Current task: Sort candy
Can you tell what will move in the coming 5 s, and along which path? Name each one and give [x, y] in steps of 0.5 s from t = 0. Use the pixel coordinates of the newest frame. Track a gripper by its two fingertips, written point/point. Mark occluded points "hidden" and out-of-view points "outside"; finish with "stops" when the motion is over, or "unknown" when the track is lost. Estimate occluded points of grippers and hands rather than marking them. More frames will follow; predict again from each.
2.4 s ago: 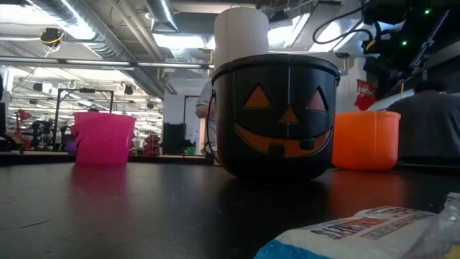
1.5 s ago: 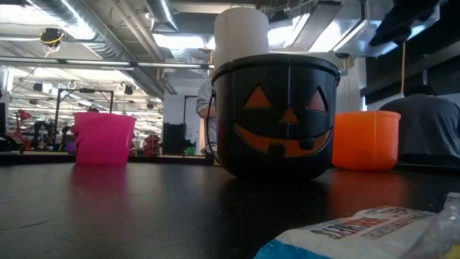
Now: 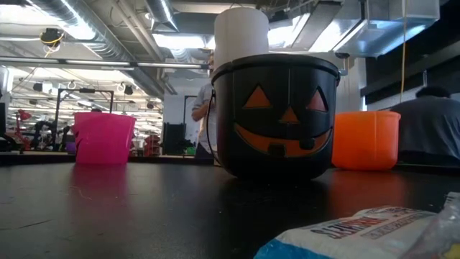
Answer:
right gripper: outside outside outside outside [375, 37]/[385, 45] [289, 8]/[301, 19] [252, 9]/[262, 20] outside outside outside [382, 35]/[428, 27]

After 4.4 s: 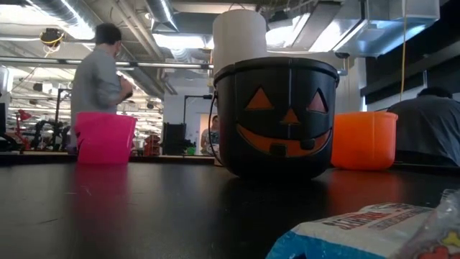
white and blue Hershey's bar: [363, 233] [363, 233] [363, 233] [367, 231] [363, 224] [358, 164] hidden hidden hidden hidden hidden
clear bag of colourful candy: [441, 237] [441, 237] [441, 237] hidden [453, 210] stops
right gripper: outside [381, 9]/[420, 1] [387, 142]/[457, 129] [363, 202]/[454, 207] [385, 212]/[440, 230] [359, 150]/[379, 157] [351, 6]/[358, 6] [320, 41]/[327, 42] [304, 53]/[321, 51] [308, 40]/[339, 32] outside

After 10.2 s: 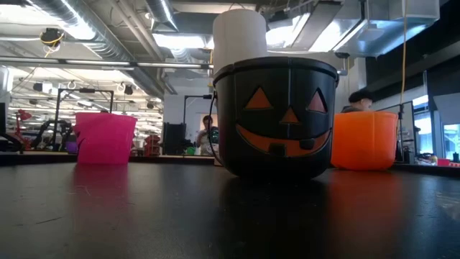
clear bag of colourful candy: [454, 207] [454, 207] [454, 207] [454, 207] [454, 207] [454, 207] [454, 207] [454, 207] [454, 207] [454, 207] [440, 215]
small pale wrapped candy: hidden hidden [138, 34] [103, 68] [98, 86] [106, 106] hidden hidden hidden hidden hidden
left gripper: outside outside [133, 28]/[138, 27] [97, 67]/[101, 64] [93, 86]/[97, 83] [103, 104]/[109, 101] [108, 72]/[135, 63] outside outside outside outside
right gripper: outside outside outside outside outside outside outside outside outside [459, 162]/[459, 162] [418, 188]/[459, 192]

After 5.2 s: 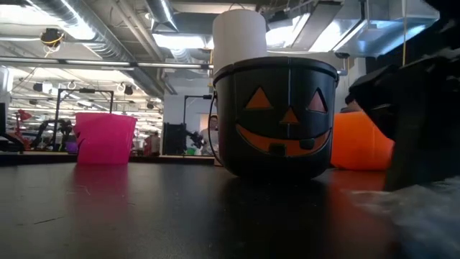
clear bag of colourful candy: [430, 219] [421, 221] [413, 230] [420, 212] [380, 81] hidden hidden hidden hidden [247, 5] [222, 13]
left gripper: outside outside outside outside outside outside outside outside outside [234, 9]/[241, 1] [222, 21]/[230, 16]
right gripper: [390, 205]/[459, 212] [421, 208]/[451, 214] [364, 224]/[403, 226] [387, 202]/[420, 202] [374, 80]/[398, 80] [322, 3]/[332, 1] outside outside outside [260, 1]/[272, 6] outside

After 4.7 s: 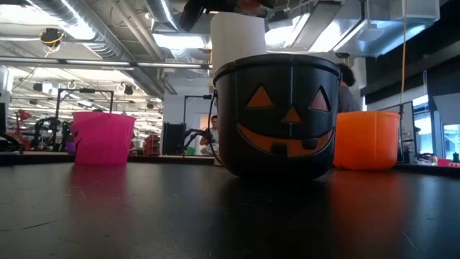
clear bag of colourful candy: [247, 5] [206, 19] [146, 43] [112, 89] hidden hidden hidden hidden hidden hidden hidden
left gripper: [234, 9]/[241, 1] [214, 29]/[223, 25] [139, 56]/[144, 53] [114, 94]/[120, 96] [125, 82]/[137, 81] outside outside outside [118, 14]/[119, 9] [120, 16]/[122, 12] [121, 18]/[123, 13]
right gripper: [260, 1]/[272, 6] outside outside outside outside outside outside outside [398, 3]/[401, 5] [383, 11]/[385, 15] [374, 15]/[376, 20]

